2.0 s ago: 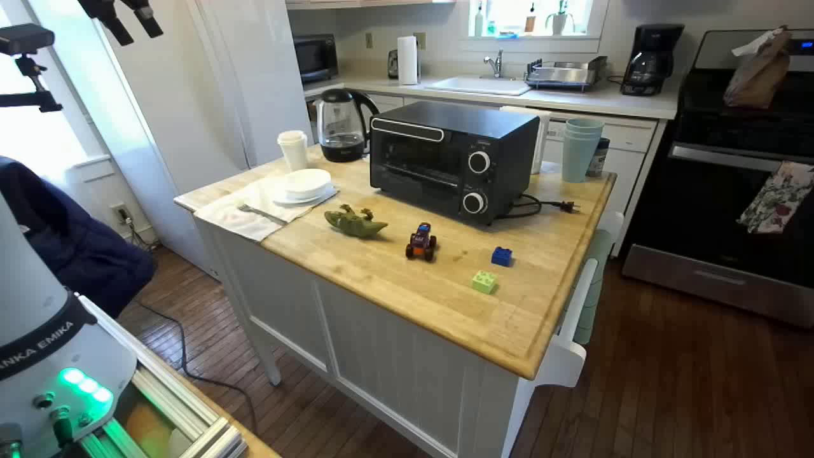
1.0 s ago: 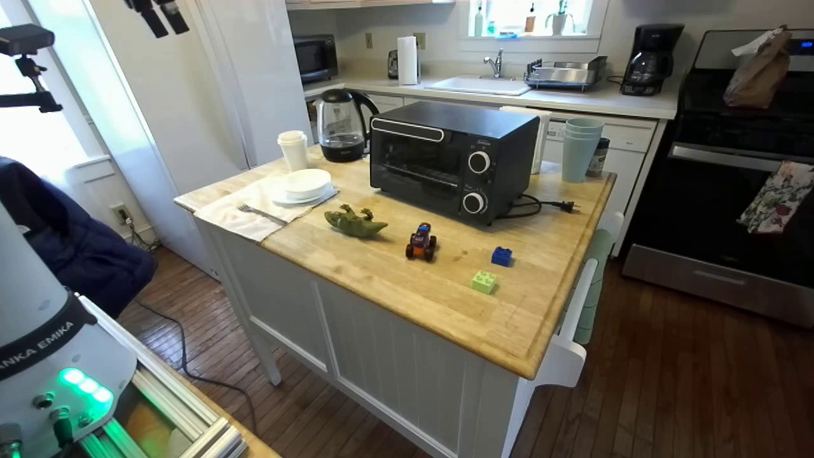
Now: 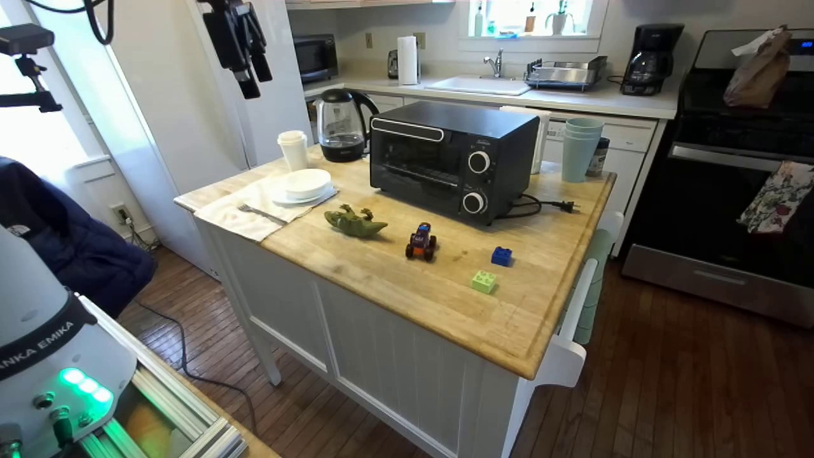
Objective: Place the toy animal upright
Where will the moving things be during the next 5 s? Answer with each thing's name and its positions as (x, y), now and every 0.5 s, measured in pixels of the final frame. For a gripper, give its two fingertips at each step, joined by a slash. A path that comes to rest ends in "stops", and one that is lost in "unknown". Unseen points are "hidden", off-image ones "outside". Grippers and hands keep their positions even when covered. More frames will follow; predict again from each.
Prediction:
gripper: (253, 97)/(266, 81) (263, 109)/(278, 91) (264, 111)/(279, 93) (278, 141)/(293, 119) (293, 165)/(305, 138) (294, 164)/(306, 137) (310, 176)/(321, 150) (338, 196)/(344, 169) (350, 210)/(354, 184) (355, 214)/(356, 190) (356, 230)/(358, 206)

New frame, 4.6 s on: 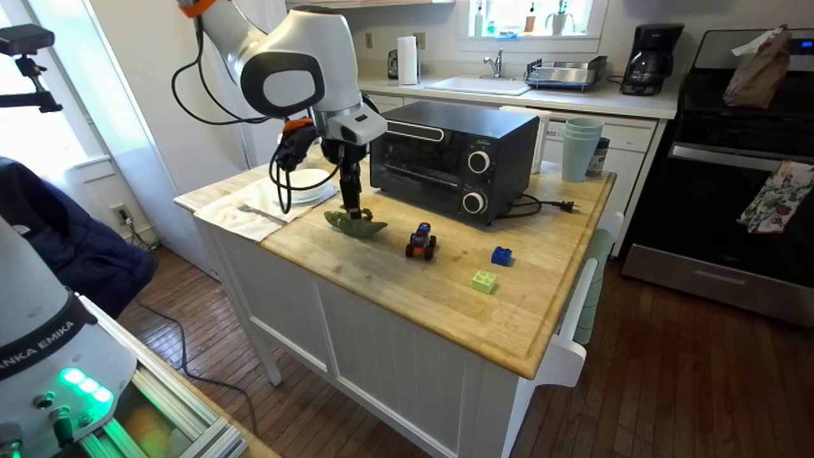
green toy dinosaur: (355, 224) (355, 224) (355, 224) (355, 224) (355, 224) (354, 224) (343, 232) (336, 236) stops
gripper: (355, 217)/(356, 193) (356, 232)/(359, 208) (362, 227)/(363, 202) (365, 224)/(366, 199) (366, 228)/(367, 203) (361, 236)/(362, 211) (355, 244)/(356, 222) (354, 245)/(355, 223) (352, 242)/(353, 221) (344, 233)/(349, 215) (339, 230)/(351, 214)

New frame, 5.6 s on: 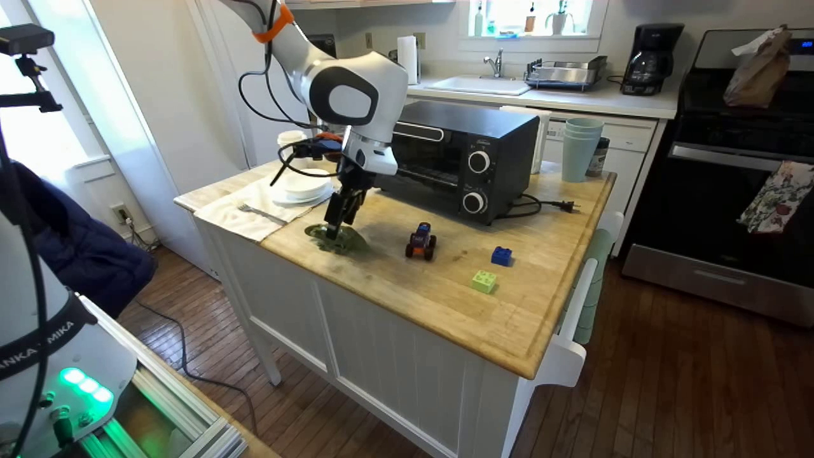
gripper: (330, 236)/(346, 223) (331, 239)/(342, 231) (330, 238)/(344, 228) (321, 231)/(338, 220) (323, 225)/(339, 215) (324, 230)/(340, 221) (325, 232)/(341, 222) (324, 236)/(339, 227) (325, 239)/(336, 232) (329, 239)/(333, 237) (331, 236)/(338, 232)

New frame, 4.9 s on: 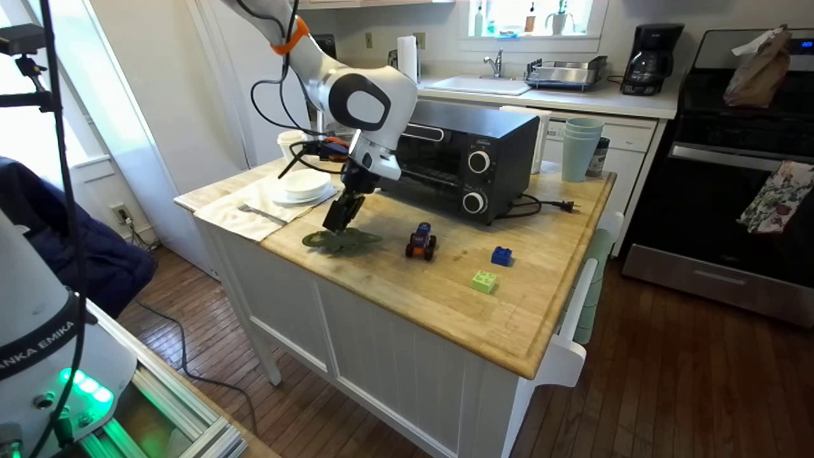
green toy dinosaur: (341, 240) (340, 245) (340, 251) (340, 251) (340, 251) (339, 250) (338, 248) (346, 244) (361, 227) (366, 217) (367, 208)
gripper: (331, 238)/(336, 235) (334, 231)/(346, 224) (339, 225)/(354, 216) (341, 231)/(351, 226) (335, 238)/(344, 232) (335, 247)/(343, 240) (336, 250)/(341, 245) (345, 246)/(350, 241) (364, 230)/(369, 222) (369, 223)/(374, 212) (370, 210)/(373, 197)

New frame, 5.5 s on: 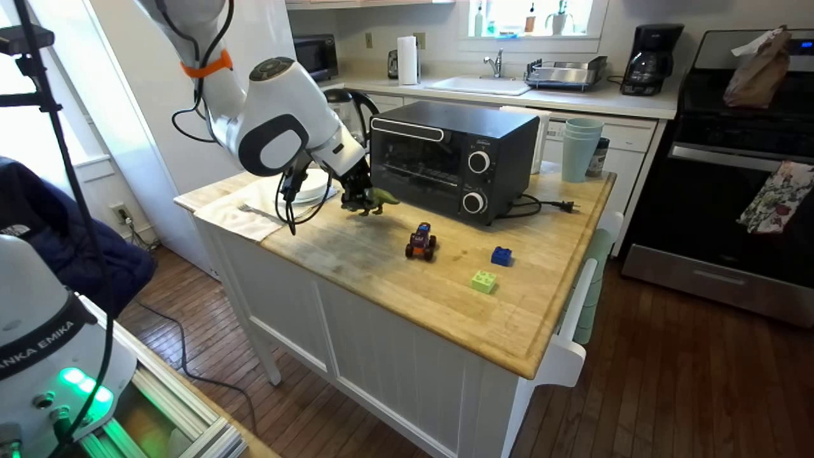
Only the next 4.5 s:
green toy dinosaur: (369, 200) (369, 201) (379, 200) (388, 198) (390, 197) (391, 198) (394, 204) stops
gripper: (369, 208)/(371, 193) (370, 210)/(372, 195) (380, 209)/(381, 194) (391, 208)/(390, 192) (392, 206)/(391, 190) (391, 207)/(390, 188) (389, 212)/(387, 179) (389, 197)/(384, 165) (378, 192)/(374, 163) (359, 191)/(355, 167)

